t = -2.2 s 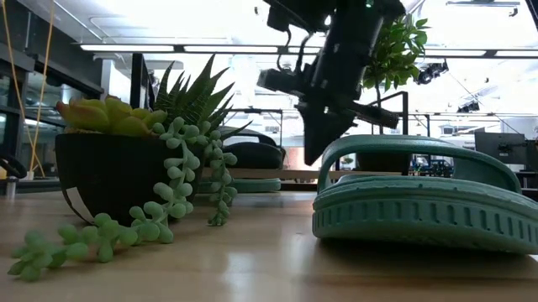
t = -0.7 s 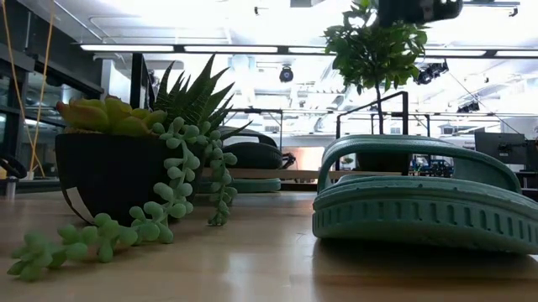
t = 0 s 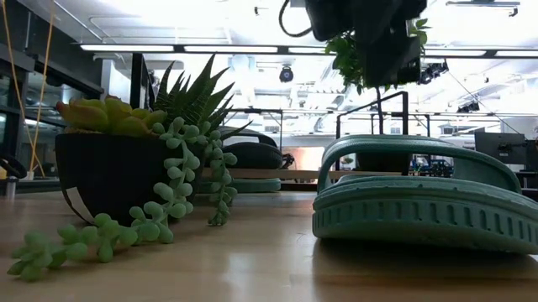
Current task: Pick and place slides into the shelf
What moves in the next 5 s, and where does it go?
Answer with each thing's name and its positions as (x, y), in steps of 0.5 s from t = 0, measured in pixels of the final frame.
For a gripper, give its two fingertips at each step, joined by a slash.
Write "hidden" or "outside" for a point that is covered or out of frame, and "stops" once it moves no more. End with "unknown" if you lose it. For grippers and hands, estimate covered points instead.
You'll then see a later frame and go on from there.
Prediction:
green slide sandal: (427, 196) (427, 196) (427, 196) (428, 196) (422, 158) (386, 80) (339, 51) (322, 62) (311, 91) (306, 108) (307, 116)
robot's right gripper: (360, 51)/(370, 85) (375, 111)/(382, 140) (368, 135)/(374, 167) (376, 141)/(378, 156) (392, 131)/(392, 131) (348, 25)/(348, 25) (298, 23)/(298, 23) (293, 43)/(293, 43) (298, 67)/(298, 67) (298, 83)/(298, 83) (296, 96)/(296, 96)

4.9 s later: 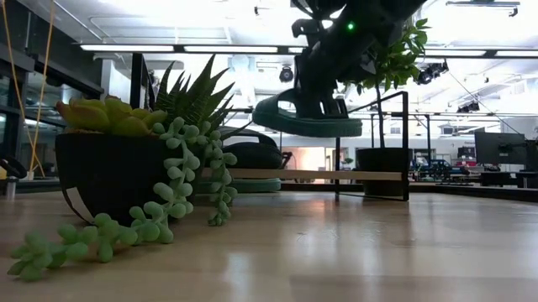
green slide sandal: (307, 115) (309, 120) (310, 126) (304, 130) (299, 134) (299, 137) (298, 141) (296, 150) stops
robot's right gripper: (296, 93)/(296, 93) (298, 107)/(298, 107) (293, 111)/(293, 111) (282, 119)/(282, 119) (283, 119)/(283, 119) (282, 121)/(284, 123) (276, 120)/(280, 128) (275, 127)/(280, 134) (282, 122)/(287, 129) (278, 115)/(284, 123) (279, 65)/(290, 74)

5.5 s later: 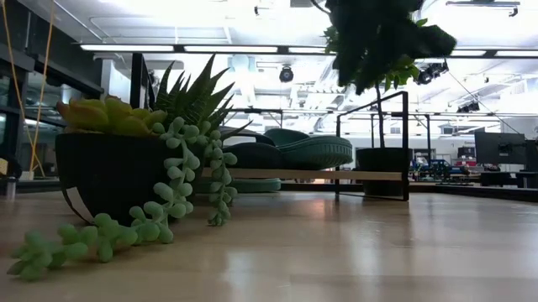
robot's left gripper: outside outside outside outside outside outside outside (188, 16)/(186, 11) (207, 53)/(206, 48) (194, 89)/(194, 84) (186, 111)/(187, 106)
robot's right gripper: (337, 89)/(351, 95) (346, 106)/(348, 107) (342, 119)/(343, 119) (348, 151)/(348, 151) (334, 153)/(334, 153) (339, 154)/(339, 154) (363, 137)/(363, 137) outside outside outside (380, 11)/(380, 12)

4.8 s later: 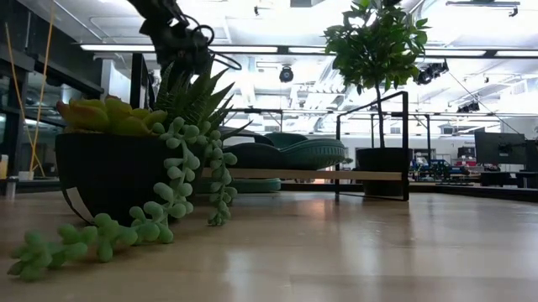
robot's left gripper: (190, 105)/(191, 101) (184, 114)/(187, 110) (176, 134)/(180, 128) (173, 147)/(178, 142) (179, 149)/(187, 139) (181, 160)/(196, 145) (186, 170)/(202, 156) (190, 171)/(206, 157) (190, 172)/(206, 158) (193, 172)/(209, 159) (200, 176)/(215, 162)
robot's right gripper: (383, 6)/(383, 6) (378, 18)/(378, 18) (373, 19)/(373, 19) (372, 17)/(372, 17) (370, 18)/(370, 18) stops

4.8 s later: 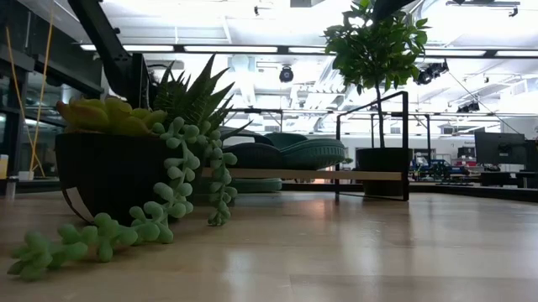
green slide sandal: (235, 179) (238, 179) (239, 179) (241, 178) (244, 178) (248, 158) (252, 138) (256, 118) (266, 105) (277, 93) (281, 75)
robot's left gripper: (194, 179)/(210, 166) (203, 173)/(218, 159) (205, 171)/(215, 162) (209, 167)/(210, 166) (214, 162)/(215, 162) (225, 148)/(225, 148) (236, 126)/(236, 126) (242, 91)/(242, 91) (244, 74)/(244, 74) (253, 64)/(253, 64) (250, 53)/(250, 53)
robot's right gripper: (371, 22)/(371, 22) (371, 22)/(371, 22) (371, 22)/(371, 22) (372, 22)/(372, 22) (372, 22)/(372, 22) (372, 22)/(372, 22) (373, 22)/(373, 22) (377, 24)/(377, 24) (378, 24)/(378, 24) (379, 24)/(379, 24) (389, 18)/(389, 18)

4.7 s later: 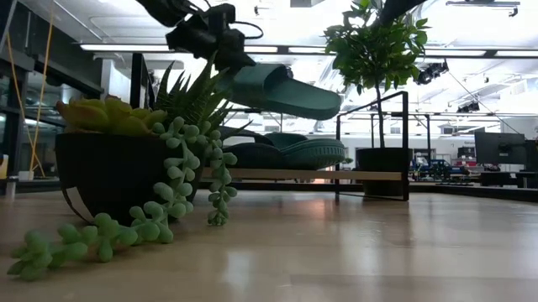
green slide sandal: (278, 92) (283, 64) (298, 39) (319, 33) (337, 25) (337, 24) (337, 24) (337, 25) (342, 29) (355, 35) (363, 47)
robot's left gripper: (254, 62)/(254, 62) (256, 35)/(256, 35) (261, 8)/(261, 8) outside outside outside outside outside outside (294, 12)/outside outside
robot's right gripper: (380, 23)/(380, 23) (396, 15)/(398, 16) (394, 1)/(411, 15) outside outside outside/(458, 19) outside/(421, 32) (395, 12)/(404, 46) (398, 28)/(401, 40) (424, 18)/(425, 26) (420, 35)/(422, 42)

